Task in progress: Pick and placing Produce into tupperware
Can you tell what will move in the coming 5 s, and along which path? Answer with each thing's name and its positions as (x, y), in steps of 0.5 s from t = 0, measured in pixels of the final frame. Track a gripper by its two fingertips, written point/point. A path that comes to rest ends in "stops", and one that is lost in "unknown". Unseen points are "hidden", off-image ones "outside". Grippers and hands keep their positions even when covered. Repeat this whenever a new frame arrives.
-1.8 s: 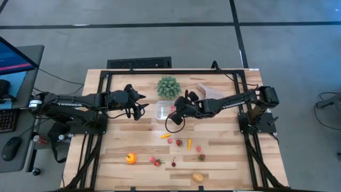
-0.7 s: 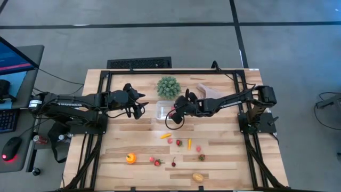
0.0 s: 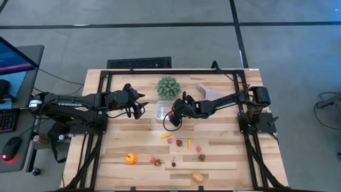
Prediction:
robot's left gripper: (145, 96)/(148, 102) (145, 96)/(148, 103) (139, 119)/(139, 125) (133, 136)/(132, 141) (131, 139)/(130, 147) (127, 145)/(128, 153) (125, 150)/(126, 157) (128, 152)/(128, 159) (132, 156)/(132, 163) (134, 154)/(133, 164) (136, 156)/(135, 167)
robot's right gripper: (173, 110)/(175, 108) (170, 111)/(174, 105) (185, 118)/(187, 111) (206, 133)/(208, 126) (219, 137)/(222, 131) (223, 147)/(226, 142) (217, 153)/(219, 149) (212, 159)/(215, 155) stops

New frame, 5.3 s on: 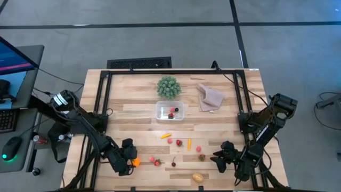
orange bell pepper: (135, 162) (135, 159) (135, 157) (135, 157) (136, 155) (141, 137) (146, 118) (153, 109) (159, 107) (164, 108) (163, 107)
robot's left gripper: (137, 155)/(135, 166) (135, 152)/(134, 163) (136, 152)/(135, 162) (136, 152)/(135, 162) (137, 150)/(137, 158) (142, 132)/(144, 141) (147, 113)/(150, 122) (151, 103)/(154, 111) (160, 105)/(163, 112) (162, 105)/(166, 112) (162, 102)/(165, 109)

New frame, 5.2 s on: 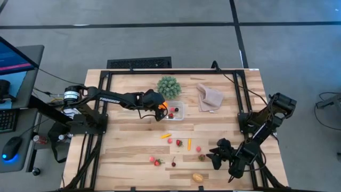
robot's left gripper: (162, 102)/(165, 110) (162, 101)/(165, 109) (164, 105)/(167, 113) (157, 101)/(160, 109) (155, 103)/(157, 112) stops
robot's right gripper: (206, 155)/(209, 151) (206, 155)/(209, 151) (207, 159)/(209, 155) (204, 158)/(205, 153) (204, 159)/(204, 153) (203, 160)/(204, 151) (202, 161)/(202, 152) (201, 157)/(201, 152) stops

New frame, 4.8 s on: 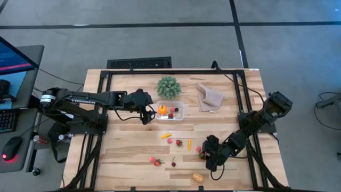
dark red strawberry: (202, 156) (199, 157) (194, 157) (187, 151) (181, 140) (176, 125) (176, 111) (178, 106) (180, 104) (179, 104) (176, 106)
robot's left gripper: (153, 104)/(156, 112) (153, 104)/(156, 112) (154, 105)/(156, 114) (152, 107)/(154, 116) (140, 101)/(142, 110) (127, 100)/(130, 109) (125, 99)/(127, 108) stops
robot's right gripper: (201, 158)/(202, 154) (198, 160)/(199, 156) (192, 159)/(193, 156) (186, 154)/(186, 151) (179, 143)/(179, 140) (174, 127)/(175, 124) (174, 112)/(175, 109) (177, 107)/(179, 105) (178, 105)/(180, 103) (178, 105)/(180, 103) (172, 107)/(175, 105)

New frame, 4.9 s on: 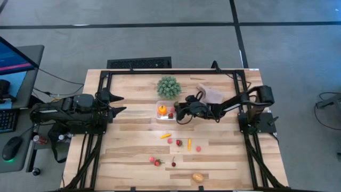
dark red strawberry: (176, 105) (177, 107) (177, 113) stops
robot's left gripper: (125, 99)/(127, 108) (124, 99)/(127, 107) (124, 98)/(127, 107) (127, 100)/(128, 109) (140, 107)/(142, 115) (155, 118)/(156, 127) (159, 127)/(160, 136) (162, 131)/(163, 140) stops
robot's right gripper: (174, 106)/(177, 104) (174, 109)/(177, 106) (173, 109)/(176, 105) (185, 112)/(187, 107) (201, 128)/(201, 125) (210, 134)/(211, 130) (217, 133)/(219, 129) stops

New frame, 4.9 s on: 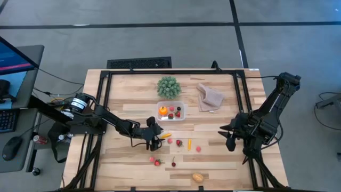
yellow baby corn: (166, 136) (166, 136) (166, 136) (166, 136) (166, 135) (166, 133) (166, 127) (165, 122) (165, 119) stops
robot's left gripper: (163, 130)/(164, 139) (164, 129)/(165, 139) (165, 130)/(165, 140) (166, 131)/(167, 140) (167, 133)/(167, 139) (167, 136)/(167, 137) (168, 133)/(168, 135) (168, 123)/(168, 124) (166, 118)/(166, 119) (164, 115)/(164, 117) (164, 115)/(165, 118)

